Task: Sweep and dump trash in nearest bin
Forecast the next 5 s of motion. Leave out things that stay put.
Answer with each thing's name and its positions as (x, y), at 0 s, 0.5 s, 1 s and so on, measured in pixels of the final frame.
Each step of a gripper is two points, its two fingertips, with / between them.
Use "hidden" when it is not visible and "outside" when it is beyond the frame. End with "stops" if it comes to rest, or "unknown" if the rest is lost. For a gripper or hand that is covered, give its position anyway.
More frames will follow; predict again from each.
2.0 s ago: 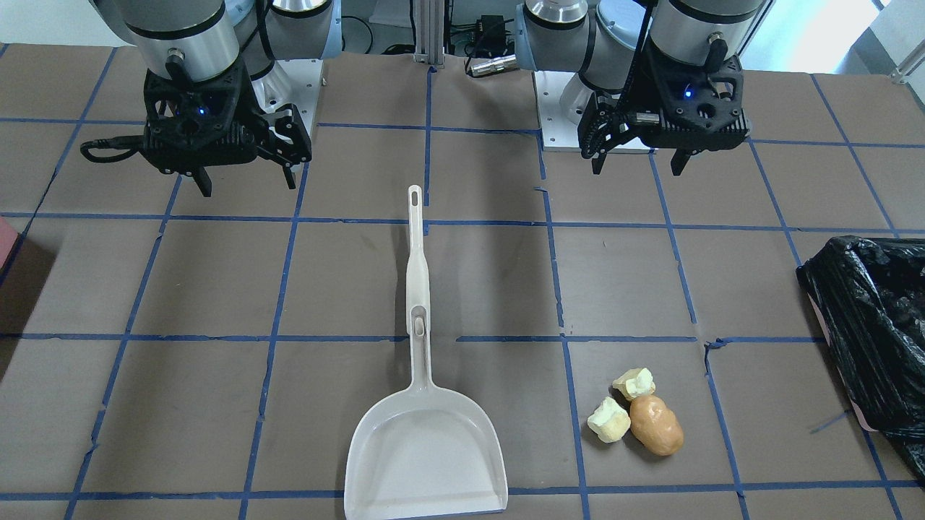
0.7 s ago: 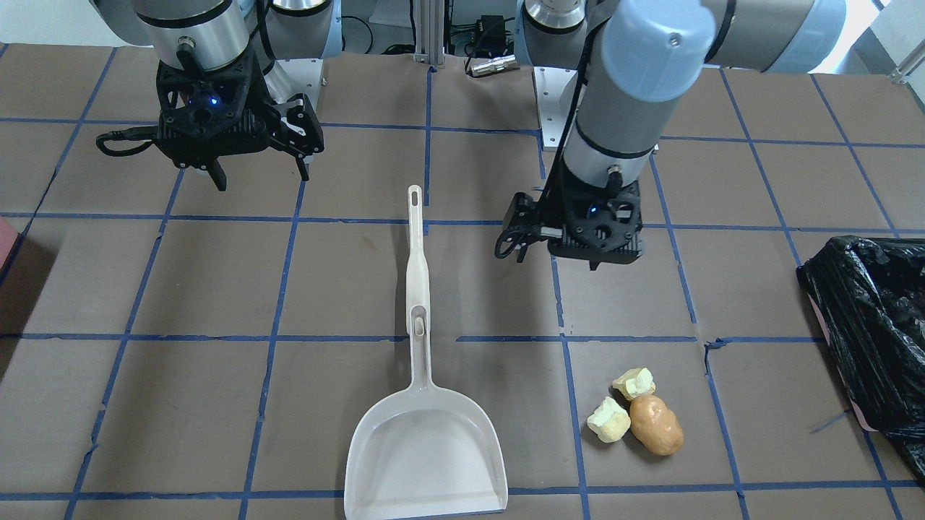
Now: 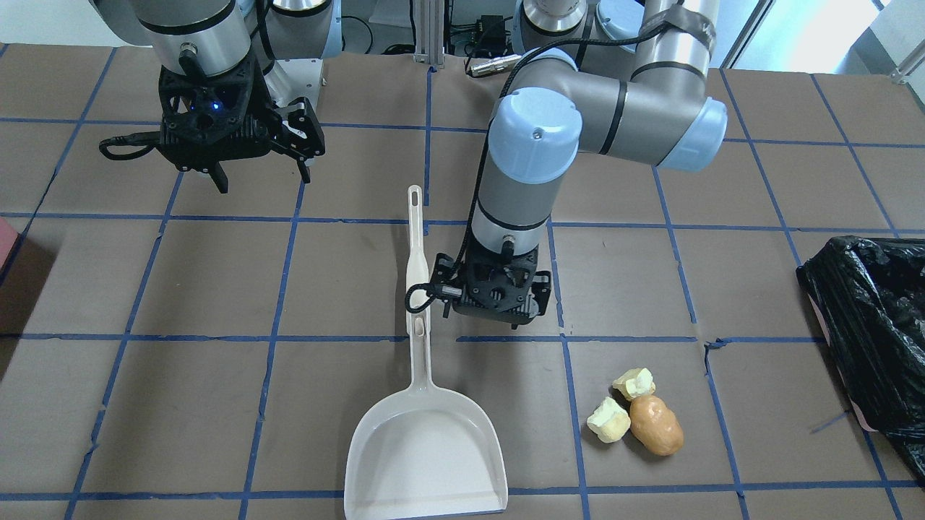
white dustpan: (425, 442) (425, 442) (425, 442) (425, 442) (431, 446) (447, 457) (464, 469) (531, 455) (609, 435) (668, 407) (712, 373)
robot's left gripper: (481, 334)/(422, 323) (446, 334)/(389, 326) (440, 328)/(388, 323) (435, 331)/(392, 327) (425, 333)/(402, 330) (432, 340)/(412, 338) (480, 356)/(458, 355) (529, 359)/(505, 357) (636, 323)/(611, 320) (727, 287)/(702, 280) (812, 262)/(790, 251)
robot's right gripper: (304, 180)/(227, 188) (304, 179)/(228, 187) (305, 180)/(229, 187) (305, 181)/(229, 188) (307, 180)/(232, 188) (310, 180)/(235, 188) (331, 180)/(261, 185) (380, 191)/(317, 196) (429, 214)/(373, 217) (432, 221)/(383, 226) (429, 220)/(386, 225)

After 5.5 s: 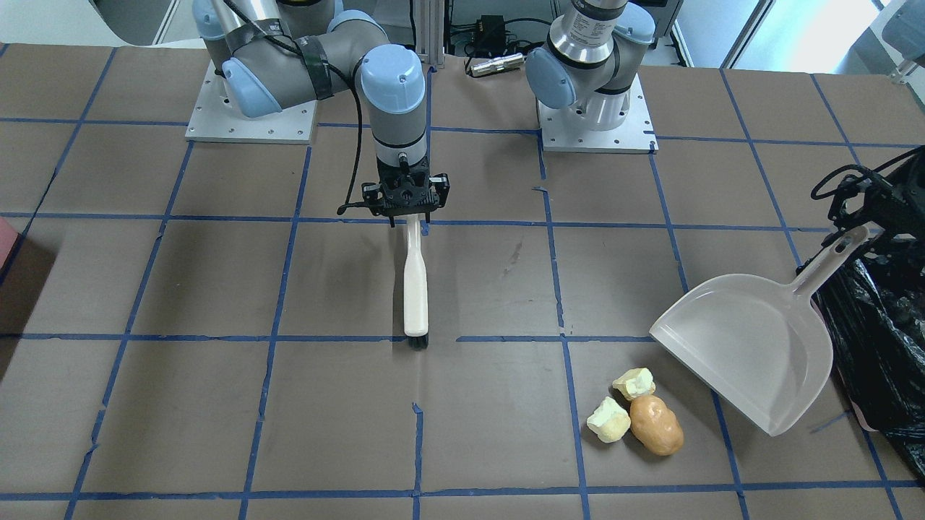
white dustpan: (754, 341) (746, 351) (738, 361) (729, 370) (721, 378) (720, 386) stops
white hand brush with black bristles: (416, 270) (420, 275) (424, 280) (436, 292) (476, 313) (543, 341) (581, 367) (625, 386) (685, 381) (707, 371) (645, 342)
brown potato: (656, 425) (656, 425) (656, 425) (656, 425) (656, 425) (658, 425) (667, 425) (688, 420) (747, 404) (759, 398) (761, 400)
pale yellow food chunk: (633, 383) (633, 383) (633, 383) (633, 383) (633, 383) (634, 383) (637, 384) (651, 381) (697, 370) (710, 360) (713, 357)
pale yellow food chunk: (608, 420) (608, 420) (608, 420) (608, 420) (608, 420) (611, 420) (625, 420) (651, 417) (713, 404) hidden hidden
robot's left gripper: (843, 259)/(823, 246) (847, 279)/(830, 263) (841, 306)/(826, 289) (831, 315)/(817, 298) (820, 329)/(807, 312) (819, 340)/(806, 323) (816, 344)/(803, 327) (818, 342)/(805, 325) (819, 342)/(805, 325) (819, 340)/(805, 324) (823, 335)/(810, 319)
robot's right gripper: (424, 222)/(393, 225) (416, 225)/(402, 227) (421, 230)/(406, 232) (436, 235)/(421, 234) (511, 251)/(495, 247) (573, 284)/(559, 278) (605, 311)/(591, 305) (625, 329)/(609, 328) (648, 330)/(635, 336) (661, 315)/(650, 322) (629, 301)/(615, 306)

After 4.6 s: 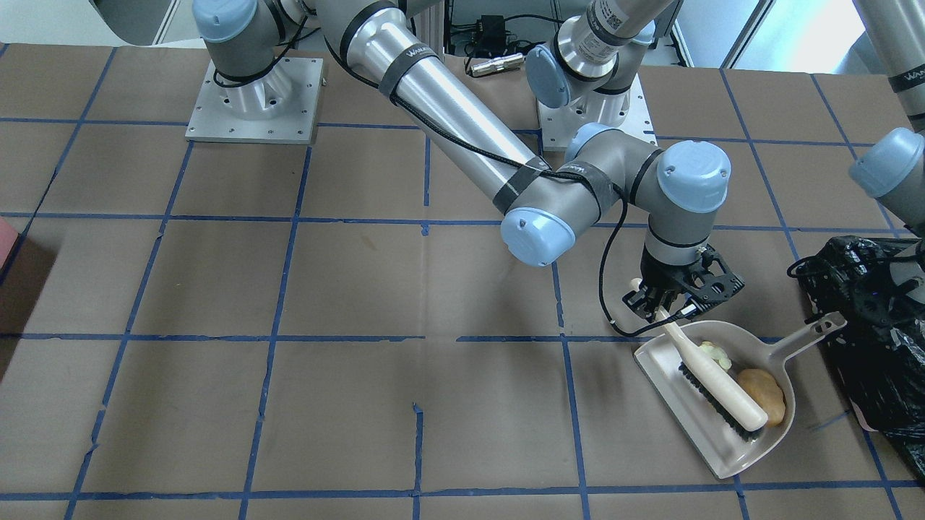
white dustpan: (723, 389) (725, 388) (726, 390) (723, 398) (723, 405) (727, 413) (734, 417) (741, 421) (756, 420) (823, 385) (890, 349)
white hand brush with black bristles: (711, 368) (620, 332) (536, 302) (468, 284) (422, 271) stops
brown potato: (760, 397) (761, 402) (761, 407) (758, 415) (758, 423) (763, 431) (771, 435) (779, 439) (786, 442) hidden hidden
pale yellow food chunk: (713, 357) (713, 358) (713, 361) (709, 370) (708, 378) (710, 385) (715, 390) (721, 394) (726, 397) hidden hidden
pale yellow food chunk: hidden hidden (723, 406) (720, 415) (720, 424) (724, 433) (732, 438) (740, 443) (756, 441) (823, 390) (890, 339)
robot's left gripper: (821, 338)/(807, 322) (824, 335)/(810, 319) (826, 336)/(812, 320) (819, 344)/(804, 328) (817, 348)/(802, 332) (821, 352)/(804, 336) (822, 357)/(805, 340) (831, 357)/(813, 341) (848, 350)/(830, 334) (894, 328)/(872, 313) outside
robot's right gripper: (658, 314)/(646, 321) (609, 289)/(594, 294) (515, 229)/(499, 230) (443, 218)/(428, 218) (426, 212)/(412, 211) (423, 215)/(409, 214) (424, 215)/(410, 214) (424, 218)/(408, 217) (428, 219)/(404, 218) (444, 229)/(397, 231) (411, 233)/(352, 235)

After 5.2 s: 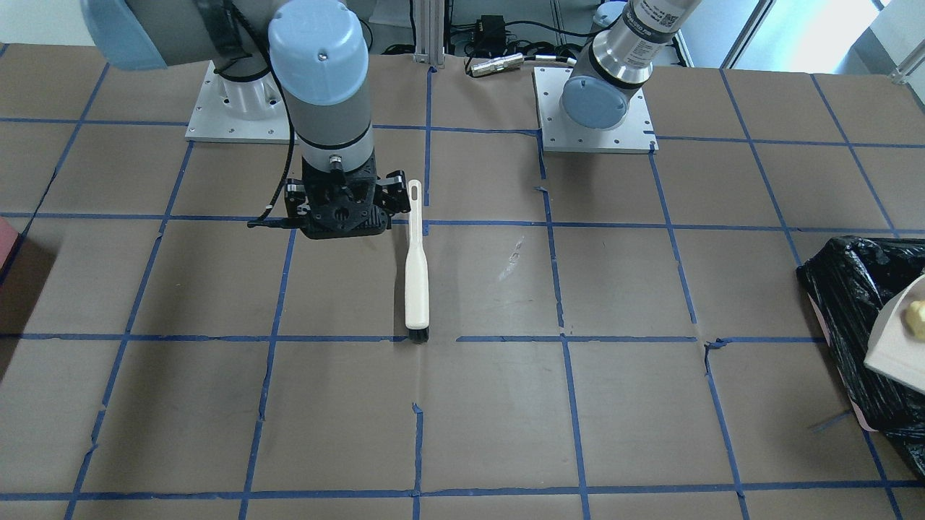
white dustpan: (916, 335) (916, 299) (916, 262) (918, 246) (921, 251) (904, 278) (882, 309) (791, 372) (650, 437) (524, 467) (466, 470)
pale yellow food chunk: (916, 319) (917, 283) (919, 246) (919, 227) hidden hidden hidden hidden hidden hidden hidden
robot's left gripper: outside outside outside outside outside outside outside (920, 265)/(893, 248) (729, 348)/(704, 332) (595, 384)/(572, 369) (514, 389)/(491, 379)
robot's right gripper: (385, 226)/(322, 231) (303, 209)/(228, 217) (246, 186)/(166, 195) (231, 184)/(148, 187) (237, 182)/(156, 182) (243, 172)/(162, 172) (245, 170)/(165, 170) (244, 169)/(164, 170) (244, 168)/(164, 169) (246, 167)/(165, 170) (255, 161)/(174, 165)

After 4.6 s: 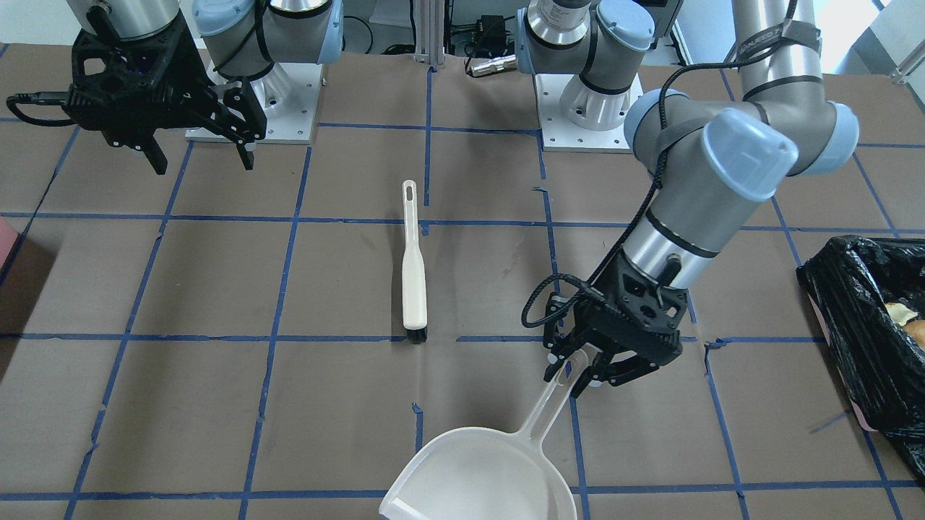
white dustpan: (490, 475) (457, 468) (425, 461) (421, 453) (416, 446) (411, 439) (406, 432) (401, 428) stops
robot's left gripper: (569, 390)/(546, 377) (500, 382)/(477, 373) (473, 364)/(451, 357) (463, 351)/(440, 346) (451, 336)/(429, 332) (447, 326)/(426, 322) (442, 326)/(421, 322) (432, 326)/(411, 322) (431, 326)/(410, 321) (447, 326)/(403, 316) (519, 326)/(455, 313)

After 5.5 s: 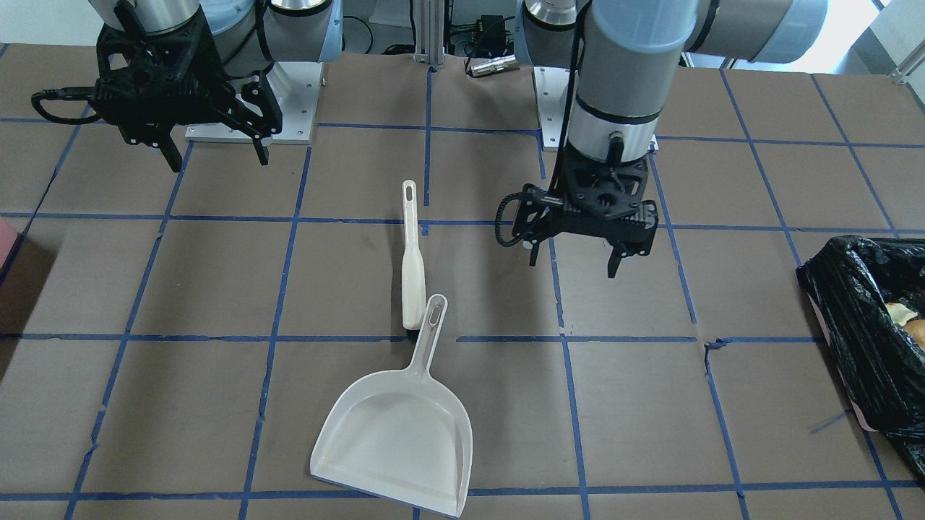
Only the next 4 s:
robot's left gripper: (606, 274)/(535, 263) (710, 190)/(634, 187) (712, 180)/(636, 178) (709, 184)/(634, 182) (711, 186)/(635, 184) (712, 188)/(637, 186) (715, 188)/(640, 187) (719, 187)/(644, 186) (722, 184)/(646, 183)

